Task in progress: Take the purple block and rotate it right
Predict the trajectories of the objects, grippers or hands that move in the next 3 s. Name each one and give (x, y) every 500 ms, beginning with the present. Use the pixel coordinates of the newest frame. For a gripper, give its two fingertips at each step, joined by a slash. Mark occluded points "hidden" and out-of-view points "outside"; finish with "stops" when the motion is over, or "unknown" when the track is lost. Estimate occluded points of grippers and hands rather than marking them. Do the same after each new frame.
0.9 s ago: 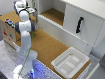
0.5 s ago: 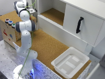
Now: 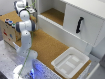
gripper: (27, 17)/(25, 18) (27, 15)/(25, 16) (28, 15)/(26, 15) (27, 15)/(25, 15) (26, 16)/(25, 15) (26, 17)/(25, 17) (26, 18)/(25, 17)

